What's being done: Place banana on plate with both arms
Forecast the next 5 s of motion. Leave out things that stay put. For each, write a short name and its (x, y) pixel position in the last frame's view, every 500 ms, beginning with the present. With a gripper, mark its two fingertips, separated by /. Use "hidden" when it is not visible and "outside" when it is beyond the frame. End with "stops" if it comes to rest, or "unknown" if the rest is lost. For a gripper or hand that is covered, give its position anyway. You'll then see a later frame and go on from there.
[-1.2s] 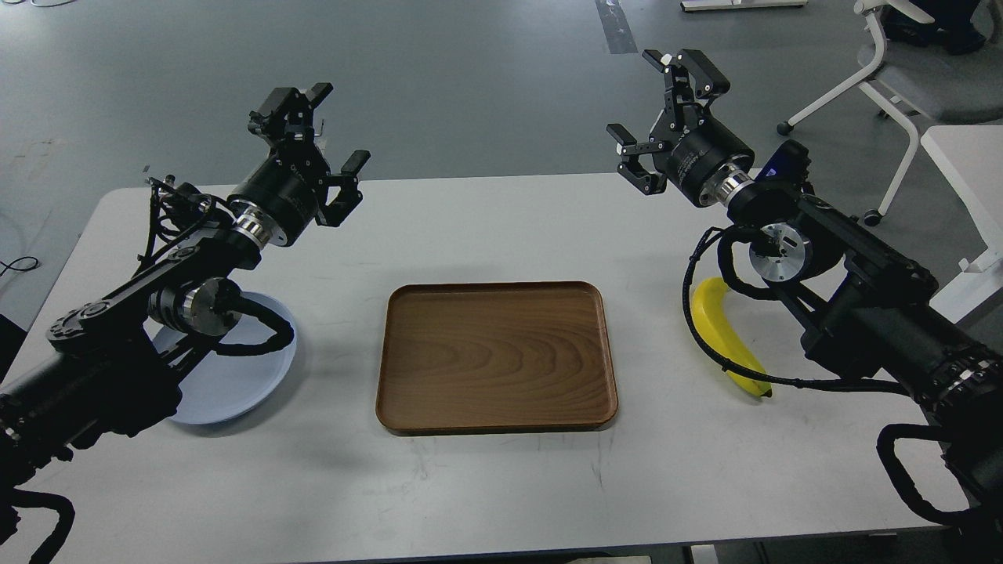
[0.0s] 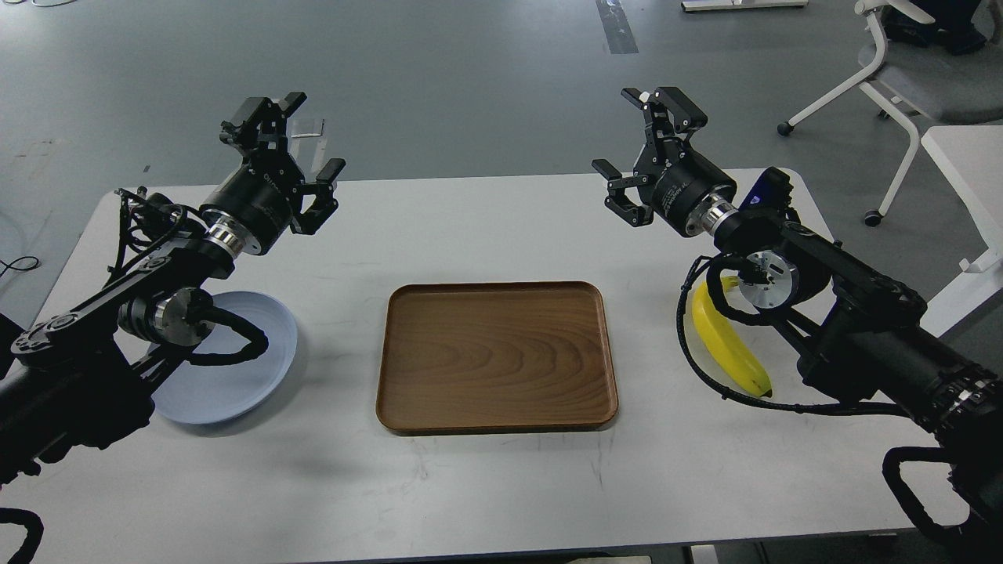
light blue plate: (221, 357) (221, 357) (221, 357) (221, 357) (221, 357) (221, 357) (221, 357) (226, 352) (297, 344) (458, 351) (477, 354)
robot's left gripper: (296, 98)/(334, 158) (315, 116)/(350, 174) (315, 114)/(348, 172) (315, 184)/(274, 195) (152, 291)/(99, 302) (151, 350)/(95, 362) (158, 352)/(135, 357) (163, 356)/(163, 356) (224, 305)/(224, 305) (414, 312)/(414, 312) (434, 315)/(434, 315)
robot's right gripper: (630, 95)/(599, 160) (646, 85)/(615, 152) (645, 85)/(614, 152) (663, 85)/(632, 151) (669, 93)/(638, 158) (672, 92)/(640, 157) (673, 94)/(642, 159) (675, 95)/(643, 160) (684, 89)/(651, 155) (704, 80)/(671, 147) (716, 93)/(683, 159)

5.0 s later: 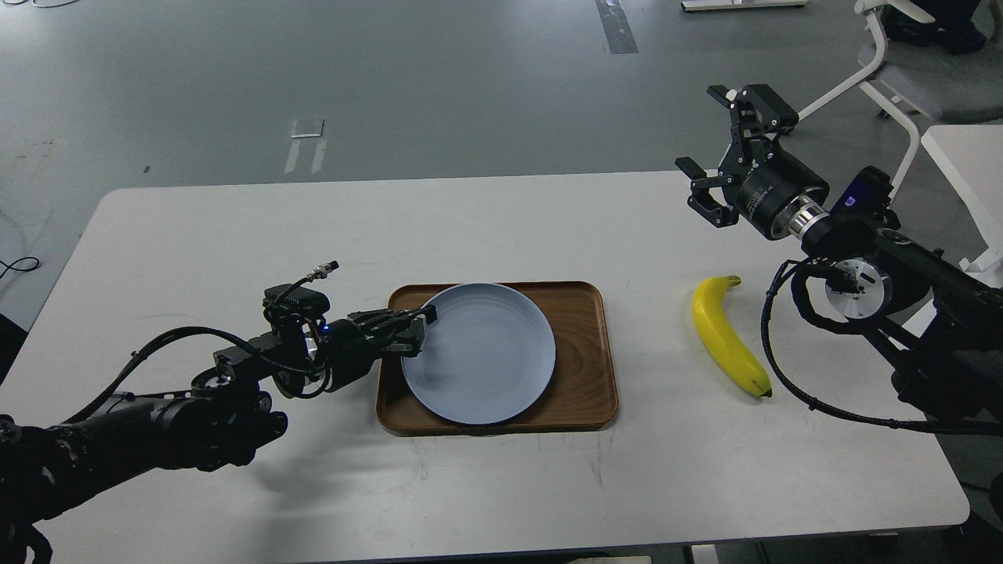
light blue plate: (478, 354) (515, 351) (522, 358) stops
yellow banana: (726, 337) (726, 337) (726, 337) (726, 337) (726, 337) (702, 318) (669, 291) (541, 291) (504, 331) (500, 361) (497, 376)
robot's left gripper: (435, 315)/(435, 315) (471, 305)/(468, 304) (488, 305)/(447, 295) (399, 40)/(399, 100) (326, 46)/(346, 113) (310, 51)/(338, 119) (319, 59)/(346, 127) (311, 59)/(338, 126) (288, 74)/(315, 140) (294, 77)/(321, 143) (314, 81)/(338, 146)
robot's right gripper: (716, 93)/(683, 159) (726, 90)/(692, 157) (731, 93)/(698, 159) (728, 208)/(768, 222) (713, 310)/(756, 307) (701, 324)/(715, 323) (660, 296)/(660, 296) (516, 298)/(517, 298) (498, 337)/(503, 330) (503, 371)/(532, 327) (521, 191)/(561, 188)

